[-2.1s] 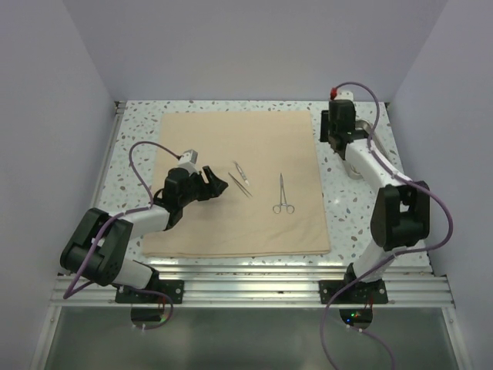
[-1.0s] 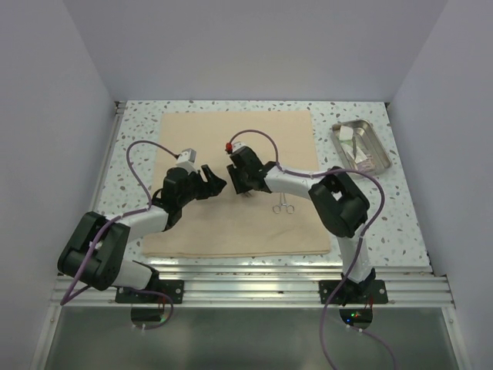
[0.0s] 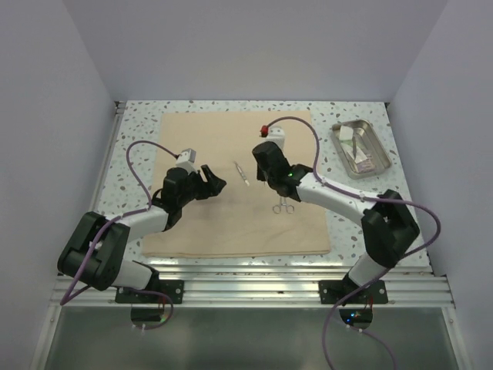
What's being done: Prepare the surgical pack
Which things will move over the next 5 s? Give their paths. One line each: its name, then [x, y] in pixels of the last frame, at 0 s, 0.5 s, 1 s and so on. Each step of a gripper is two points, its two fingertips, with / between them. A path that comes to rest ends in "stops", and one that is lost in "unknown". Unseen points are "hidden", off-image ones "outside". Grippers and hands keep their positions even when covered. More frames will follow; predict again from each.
steel tweezers: [263, 174] [294, 164] [320, 156] hidden hidden hidden hidden hidden hidden [330, 163] [326, 164]
steel tray with supplies: [360, 149] [360, 149] [360, 149] [360, 149] [360, 149] [360, 147] [360, 148] [358, 150] [351, 153] [343, 155] [340, 156]
robot's left gripper: [211, 184]/[225, 182] [211, 184]/[225, 182] [212, 184]/[226, 182] [214, 187]/[227, 185] [218, 190]/[231, 189] stops
robot's right gripper: [264, 166]/[264, 166] [317, 165]/[317, 165] [333, 144]/[333, 144] [341, 144]/[341, 144] [345, 137]/[345, 137] [357, 138]/[357, 138] [352, 141]/[355, 139] [345, 147]/[348, 145] [335, 146]/[339, 145] [324, 153]/[327, 152] [327, 147]/[331, 145]

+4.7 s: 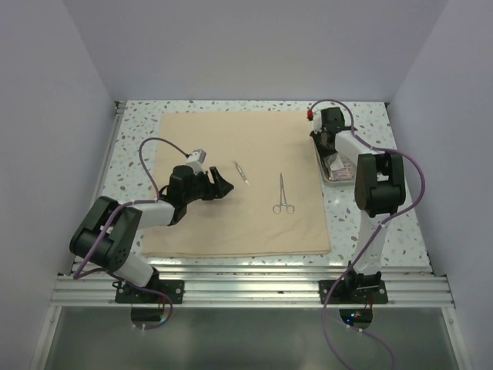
steel scalpel handle: [242, 173] [242, 173] [242, 173] [243, 173] [243, 173] [282, 152] [330, 148] [337, 152] hidden [335, 153] [335, 153]
robot's left gripper: [219, 187]/[232, 186] [218, 187]/[232, 186] [212, 181]/[227, 180] [210, 182]/[225, 180] [210, 183]/[224, 181] [210, 183]/[224, 181] [211, 184]/[225, 182] [211, 184]/[225, 182] [211, 185]/[226, 183] [226, 190]/[240, 190] [266, 200]/[272, 203]
robot's right gripper: [323, 155]/[326, 153] [317, 140]/[322, 137] [255, 162]/[272, 155] [241, 172]/[250, 169] [242, 171]/[243, 171] [269, 150]/[269, 150] [342, 141]/[343, 141] [343, 153]/[345, 152] [328, 153]/[337, 153] [285, 184]/[299, 183] [285, 197]/[301, 197]

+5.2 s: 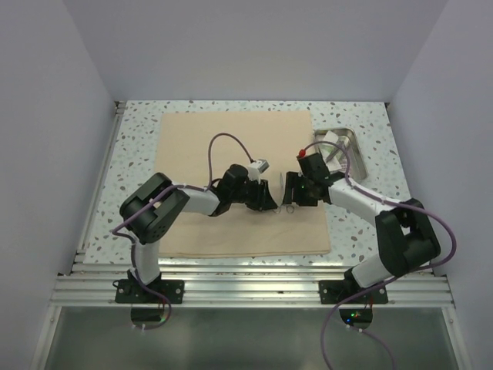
ring-handled steel forceps: [283, 196] [282, 196] [280, 196] [280, 196] [280, 196] [278, 196] [279, 196] [277, 195] [276, 194] [276, 188] [293, 153]
robot's left gripper: [272, 204]/[277, 206] [276, 204]/[278, 205] [278, 203]/[280, 203] [276, 203]/[277, 204] [275, 203]/[277, 204] [275, 203]/[277, 204] [275, 203]/[277, 203] [274, 202]/[275, 202] [272, 201]/[274, 201] [265, 201]/[271, 202] [255, 198]/[264, 199]
robot's right gripper: [284, 202]/[299, 203] [283, 205]/[293, 207] [287, 203]/[291, 205] [293, 203]/[293, 203] [286, 204]/[295, 207] [284, 206]/[287, 207] [283, 205]/[286, 206] [280, 203]/[283, 205] [276, 201]/[279, 203] [275, 200]/[275, 200] [303, 157]/[303, 157]

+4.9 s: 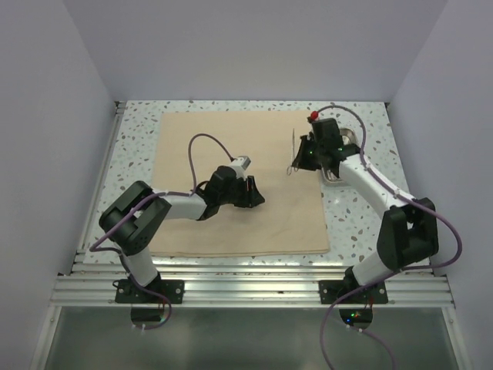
ring-handled steel forceps: [293, 153] hidden hidden hidden [348, 156] stops
robot's right gripper: [295, 164]/[295, 164] [342, 154]/[342, 154] [349, 156]/[349, 156] [335, 162]/[348, 156] [353, 156]/[368, 158] [351, 155]/[362, 157] [352, 152]/[365, 155] [357, 145]/[371, 149] [360, 153]/[366, 154] [356, 164]/[364, 167] [357, 154]/[364, 156]

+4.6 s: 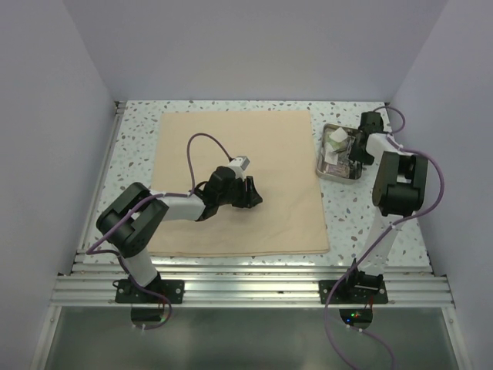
steel tweezers: [324, 156] [324, 156] [322, 154] [319, 153] [310, 160] [290, 168] [266, 183] [247, 192] [243, 196] stops
steel scalpel handle: [343, 149] [343, 149] [342, 148] [341, 150] [333, 157] [314, 166] [292, 184] [274, 196] [271, 200] stops
ring-handled steel forceps: [350, 155] [350, 155] [349, 155] [347, 158] [339, 164] [319, 174] [294, 196] [276, 206] stops
steel tray with supplies: [340, 153] [340, 153] [339, 152] [336, 153] [328, 160] [308, 168] [284, 185] [267, 196] [262, 199] stops
robot's left gripper: [252, 197]/[261, 199] [252, 197]/[261, 199] [252, 197]/[261, 199] [252, 197]/[261, 199] [250, 197]/[260, 199] [237, 186]/[247, 186] [232, 183]/[242, 183] [230, 183]/[241, 183] [230, 183]/[241, 183] [201, 180]/[225, 176] [166, 201]/[188, 188]
robot's right gripper: [356, 161]/[364, 163] [359, 154]/[364, 156] [358, 156]/[361, 157] [357, 158]/[357, 158] [349, 165]/[350, 166] [321, 172]/[322, 172] [304, 191]/[305, 192] [287, 204]/[288, 205] [278, 195]/[291, 204] [301, 163]/[316, 170] [307, 150]/[320, 156]

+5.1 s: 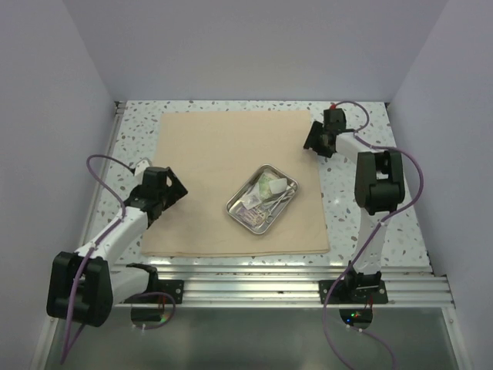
steel tweezers: [243, 196] [243, 195] [242, 194] [243, 192] [248, 189] [248, 189] [247, 188] [242, 178] [240, 175] stops
steel scalpel handle: [271, 200] [270, 200] [269, 200] [269, 201] [270, 205] [270, 205] [270, 204] [262, 196] stops
ring-handled steel forceps: [275, 206] [274, 206] [274, 206] [273, 207] [273, 210] [273, 210] [273, 210] [265, 202] stops
steel tray with supplies: [262, 199] [261, 199] [261, 198] [261, 198] [263, 199] [263, 199] [263, 198] [256, 189] [254, 187] stops
beige cloth drape: [236, 183] [237, 182] [237, 181] [243, 179] [260, 177] [260, 177] [261, 177] [259, 172] stops
robot's left gripper: [161, 204]/[182, 190] [153, 215]/[171, 198] [154, 210]/[170, 195] [162, 180]/[175, 169] [176, 154]/[190, 144] [174, 165]/[192, 157] [178, 182]/[197, 173] [175, 167]/[192, 158] [176, 175]/[195, 165] [190, 179]/[211, 172] [191, 180]/[212, 173]
robot's right gripper: [305, 148]/[318, 153] [306, 148]/[309, 149] [308, 150]/[308, 150] [326, 163]/[326, 163] [342, 182]/[348, 190] [339, 171]/[349, 180] [319, 176]/[320, 177] [314, 163]/[314, 163] [300, 165]/[312, 169] [287, 180]/[296, 181] [288, 186]/[289, 186]

